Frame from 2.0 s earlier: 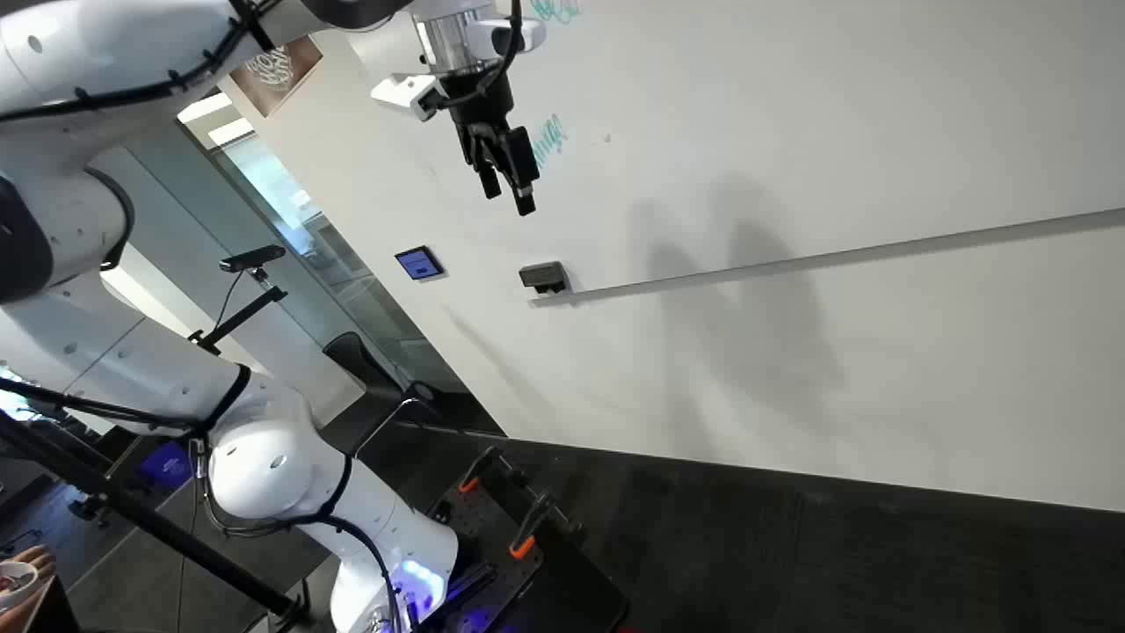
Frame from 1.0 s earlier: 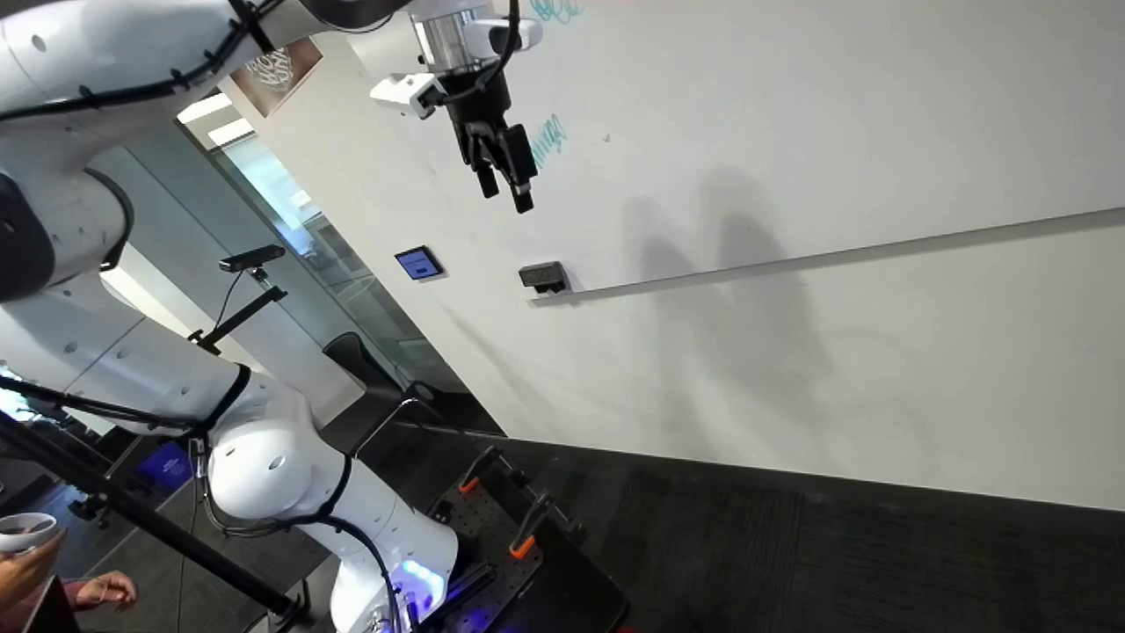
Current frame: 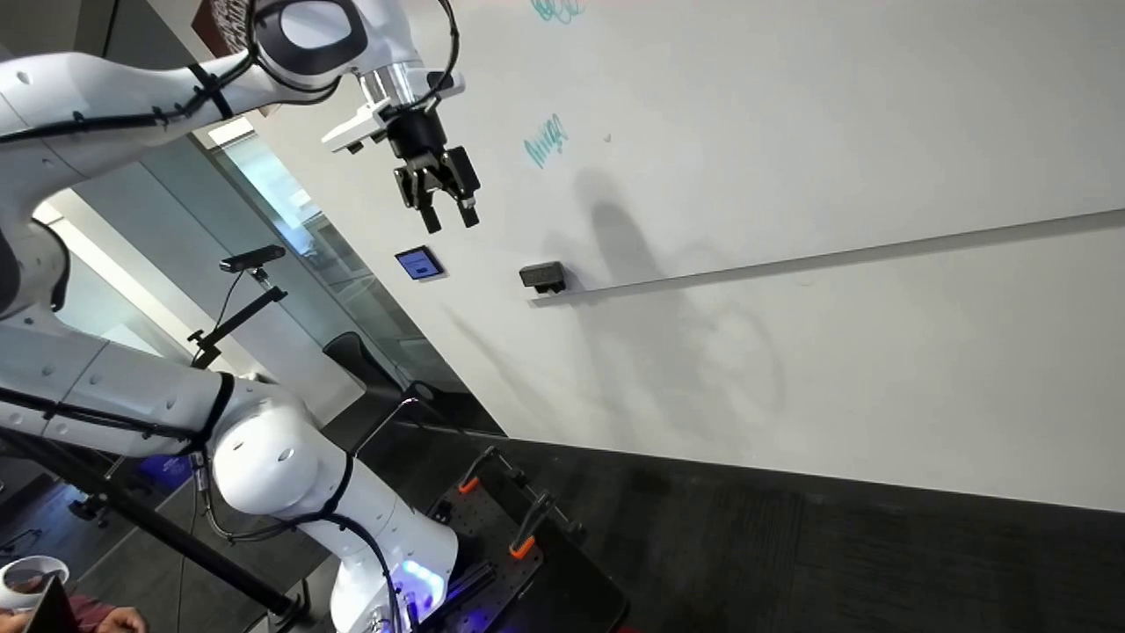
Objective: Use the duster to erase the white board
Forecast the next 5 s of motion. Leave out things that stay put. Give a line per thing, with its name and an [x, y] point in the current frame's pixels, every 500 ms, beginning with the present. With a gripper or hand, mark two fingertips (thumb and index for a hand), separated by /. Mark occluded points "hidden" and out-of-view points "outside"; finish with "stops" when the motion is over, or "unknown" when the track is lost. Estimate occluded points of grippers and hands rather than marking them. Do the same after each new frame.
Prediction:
white VR controller: [28, 586] [29, 563] [2, 570] [3, 586] [3, 602] [23, 609] [30, 617] [35, 621] [47, 610] [33, 604] [73, 612]
human hand on the left: [28, 582]/[42, 607] [30, 565]/[69, 552] [7, 570]/[35, 553] [6, 585]/[34, 571] [6, 600]/[34, 590] [19, 605]/[47, 606] outside outside [47, 608]/[74, 613] [34, 598]/[62, 606] [79, 607]/[117, 602]
human hand on the right: [128, 624]/[144, 631] [119, 629]/[135, 631] [116, 629]/[134, 631] [118, 629]/[136, 631] [120, 628]/[138, 631] [123, 628]/[140, 631] [128, 625]/[144, 630] [141, 614]/[156, 622] [154, 600]/[170, 609] [160, 595]/[176, 603] [167, 588]/[182, 594]
gripper: [475, 224]/[439, 230] [484, 233]/[448, 246] [487, 267]/[456, 292] [486, 262]/[457, 291] [477, 264]/[457, 301] [474, 269]/[464, 308] [472, 268]/[464, 307] [451, 271]/[455, 309] [445, 266]/[457, 301] [449, 270]/[460, 304] [465, 276]/[481, 307]

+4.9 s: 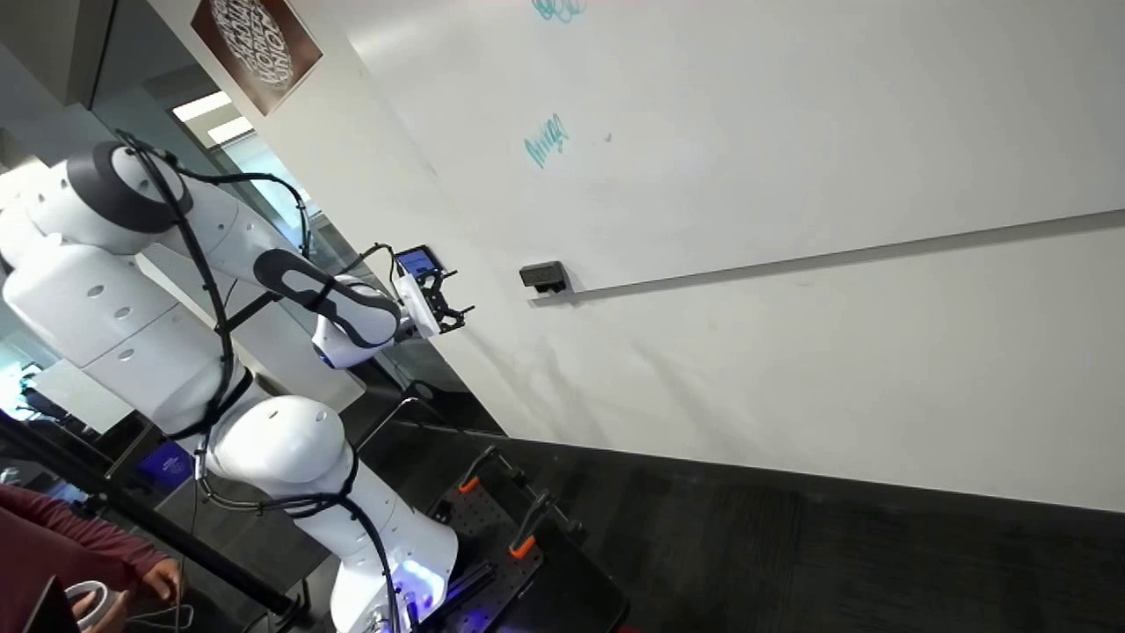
white VR controller: [77, 610] [59, 618] [41, 626] [48, 629] [73, 629] [88, 630] [89, 631] [88, 630] [89, 628] [77, 628] hidden
human hand on the left: [83, 605]/[121, 600] [69, 614]/[107, 609] [55, 624]/[92, 619] outside outside outside outside outside outside outside outside
gripper: [457, 275]/[472, 307] [493, 276]/[508, 307] [503, 277]/[518, 307] [509, 265]/[528, 293] [513, 260]/[530, 287] [526, 264]/[542, 293] [526, 264]/[541, 292] [529, 261]/[545, 288] [530, 259]/[548, 285] [536, 262]/[547, 277] [532, 257]/[543, 273]

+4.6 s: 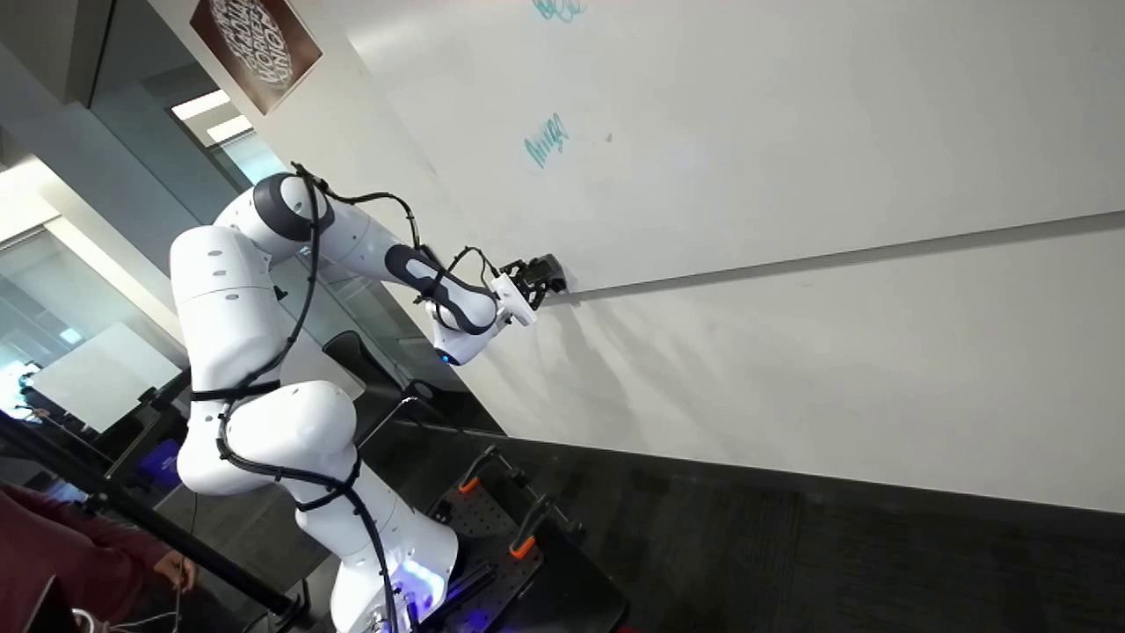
dark whiteboard duster: [541, 269] [525, 260] [509, 251] [495, 240] [506, 206] [517, 173] [522, 151] [526, 130] [529, 114] [516, 114] [534, 120]
white VR controller: [74, 628] hidden hidden hidden hidden hidden hidden hidden [71, 612] [97, 615] [123, 624]
human hand on the left: outside outside outside outside outside outside outside outside [77, 602]/[114, 600] [100, 605]/[137, 605] [123, 617]/[149, 626]
gripper: [536, 262]/[547, 277] [528, 254]/[540, 269] [498, 236]/[512, 253] [494, 234]/[507, 251] [520, 192]/[528, 214] [515, 162]/[522, 186] [534, 147]/[535, 171] [512, 106]/[509, 129] [536, 106]/[532, 128] [521, 104]/[516, 127] [539, 108]/[534, 130]

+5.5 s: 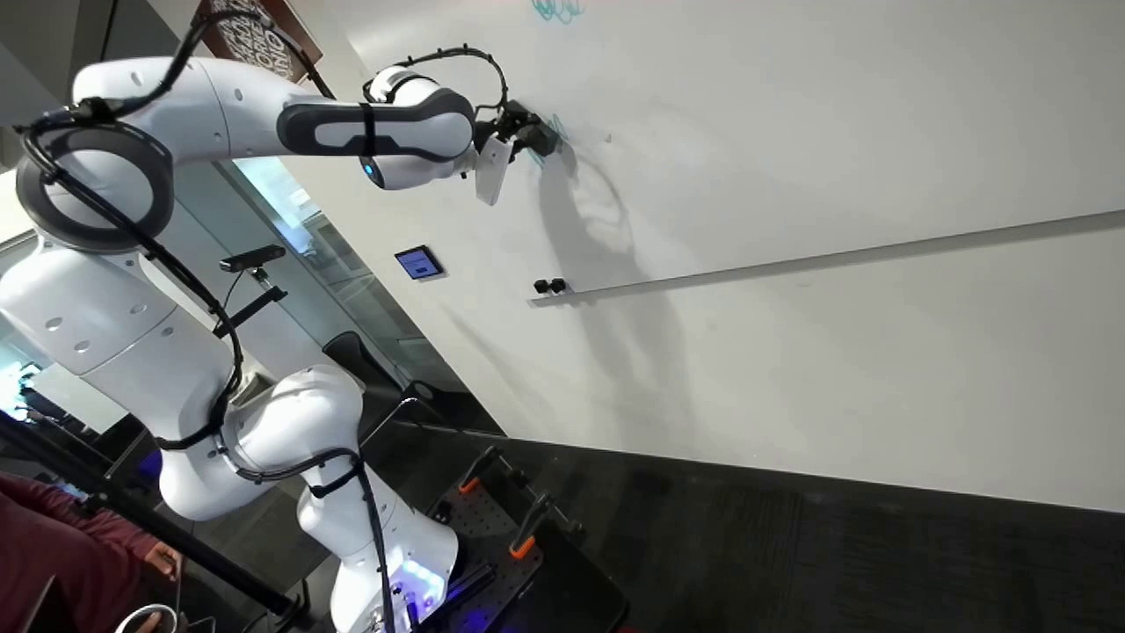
dark whiteboard duster: [533, 132] [541, 180] [573, 185] [582, 172] [567, 161] [547, 160] [533, 145] [550, 113] [529, 138] [484, 174] [466, 186]
white VR controller: [146, 626] [143, 626] [107, 620] [86, 582] [72, 545] [56, 533] [49, 542] [46, 543] hidden hidden hidden
human hand on the left: [148, 619]/[169, 628] [144, 617]/[167, 626] [111, 611]/[144, 606] [91, 569]/[126, 565] [76, 531]/[110, 534] [60, 522]/[94, 527] [54, 532]/[87, 532] [51, 533]/[86, 533] outside outside outside
gripper: [536, 121]/[529, 142] [544, 167]/[534, 186] [591, 184]/[578, 201] [585, 156]/[570, 173] [572, 142]/[561, 160] [544, 157]/[535, 176] [531, 136]/[526, 156] [548, 98]/[547, 120] [533, 122]/[531, 145] [480, 165]/[480, 188] [472, 170]/[474, 193]

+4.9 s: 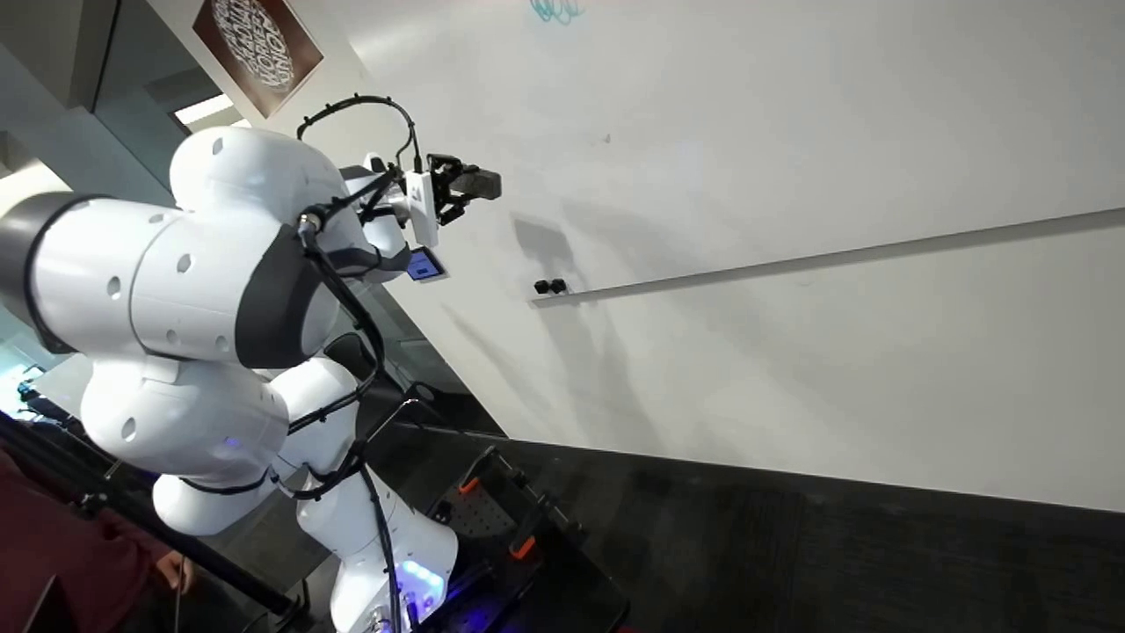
dark whiteboard duster: [475, 183] [441, 193] [425, 212] [432, 236] [437, 244] [458, 270] [473, 271] [491, 268] [506, 272] [509, 273] [522, 271]
white VR controller: hidden hidden [2, 522] hidden [23, 543] [14, 573] [10, 608] hidden [5, 598] [52, 604] [69, 610]
human hand on the left: outside outside outside outside [19, 550]/[53, 552] [14, 579]/[44, 576] outside outside [5, 600]/[28, 605] [58, 594]/[85, 602] [76, 601]/[106, 610]
human hand on the right: [174, 578]/[188, 586] [178, 573]/[191, 581] [182, 565]/[195, 573] [183, 564]/[195, 571] [183, 567]/[195, 574] [180, 571]/[192, 578] [178, 573]/[190, 580] [178, 573]/[190, 580] [179, 572]/[191, 579] [182, 564]/[194, 570] [188, 543]/[202, 547]
gripper: [475, 169]/[476, 193] [445, 177]/[445, 200] [427, 201]/[429, 222] [436, 225]/[436, 245] [440, 231]/[440, 251] [465, 265]/[465, 285] [477, 265]/[480, 284] [496, 257]/[500, 277] [510, 263]/[512, 283] [510, 264]/[512, 283] [524, 262]/[526, 281]

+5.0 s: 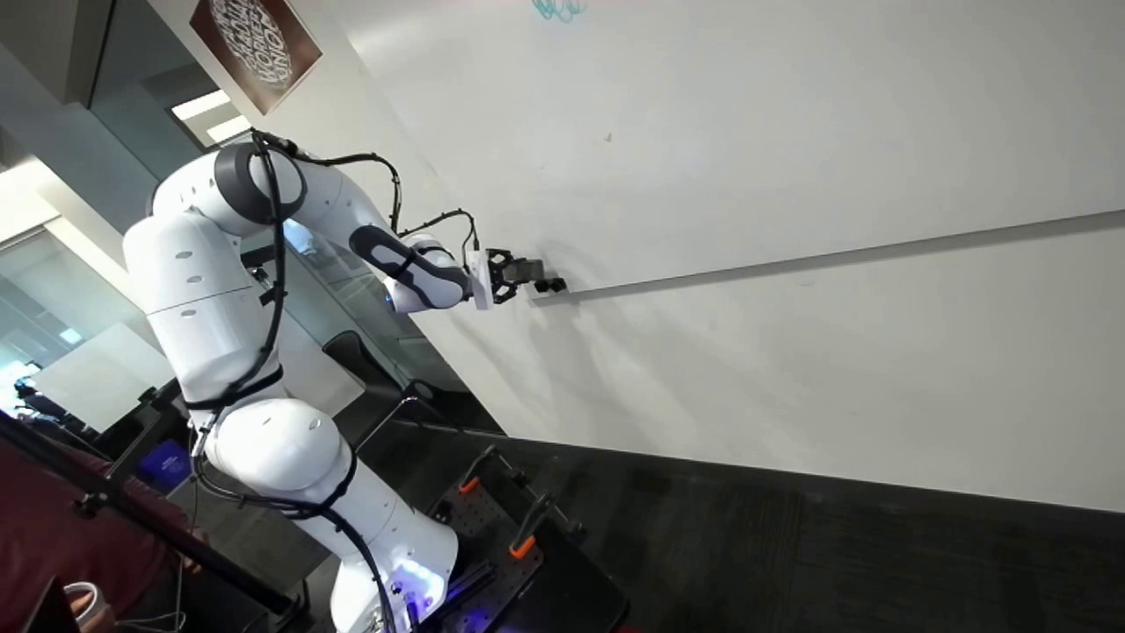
dark whiteboard duster: [522, 271] [531, 272] [534, 271] [538, 273] [538, 273] [538, 271] [538, 273] [540, 274] [540, 276] [583, 339] [642, 425]
white VR controller: [69, 610] [69, 608] [81, 598] [89, 596] [77, 594] [90, 591] [92, 590] [71, 597] [29, 606] hidden hidden
human hand on the left: [76, 601]/[106, 610] [76, 597]/[108, 608] [81, 587]/[116, 596] [89, 587]/[124, 594] [81, 586]/[114, 594] [93, 584]/[128, 593] [94, 583]/[127, 593] [74, 590]/[104, 597] [28, 603]/[52, 612] outside outside
human hand on the right: [188, 543]/[202, 547] [192, 538]/[206, 542] [193, 536]/[207, 542] [193, 536]/[208, 541] [195, 535]/[211, 540] [195, 535]/[211, 540] [195, 535]/[211, 540] [195, 535]/[211, 540] [192, 536]/[207, 541] [177, 543]/[191, 550] [156, 552]/[170, 561]
gripper: [524, 262]/[526, 281] [533, 264]/[535, 282] [534, 260]/[537, 279] [538, 264]/[541, 283] [539, 264]/[543, 283] [538, 261]/[543, 280] [536, 254]/[543, 281] [536, 252]/[544, 283] [537, 257]/[545, 288] [529, 255]/[538, 287] [497, 251]/[503, 285]

